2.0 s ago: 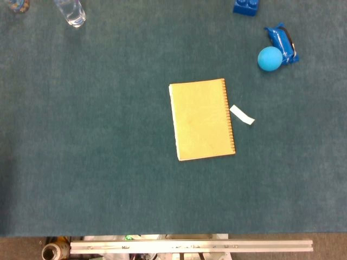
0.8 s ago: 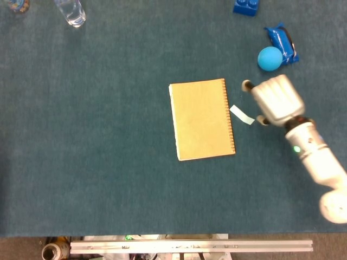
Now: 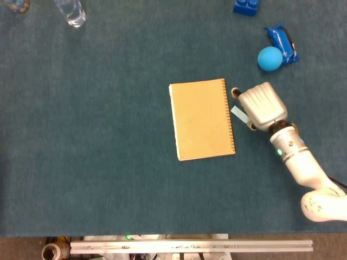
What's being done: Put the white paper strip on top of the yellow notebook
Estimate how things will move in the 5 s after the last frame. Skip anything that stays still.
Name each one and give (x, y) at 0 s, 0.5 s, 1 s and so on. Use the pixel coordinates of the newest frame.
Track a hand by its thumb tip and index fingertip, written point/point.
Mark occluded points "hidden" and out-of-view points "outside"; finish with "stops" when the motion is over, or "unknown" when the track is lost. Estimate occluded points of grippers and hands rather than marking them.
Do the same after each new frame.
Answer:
white paper strip: (243, 116) (247, 119) (247, 119) (248, 118) (248, 118) (237, 118) (219, 116) (211, 115) stops
white robot hand: (249, 123)/(235, 96) (249, 127)/(235, 102) (248, 126)/(239, 109) (246, 120)/(243, 113) (245, 117)/(244, 114) (235, 117)/(235, 113) (221, 114)/(221, 111) (214, 113)/(214, 110) (212, 114)/(211, 111) (212, 115)/(210, 111) (211, 119)/(208, 105)

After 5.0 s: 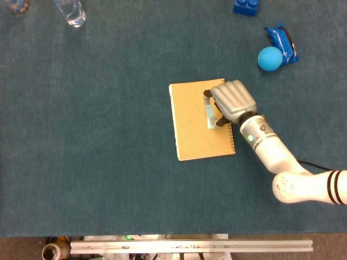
white robot hand: (211, 119)/(208, 105) (209, 120)/(201, 98) (218, 116)/(208, 111) (221, 122)/(211, 122) (223, 125)/(213, 126) (223, 126)/(213, 128) (223, 127)/(213, 128) (225, 126)/(215, 126) (228, 127)/(218, 129) (228, 127)/(218, 129) (235, 122)/(226, 120)

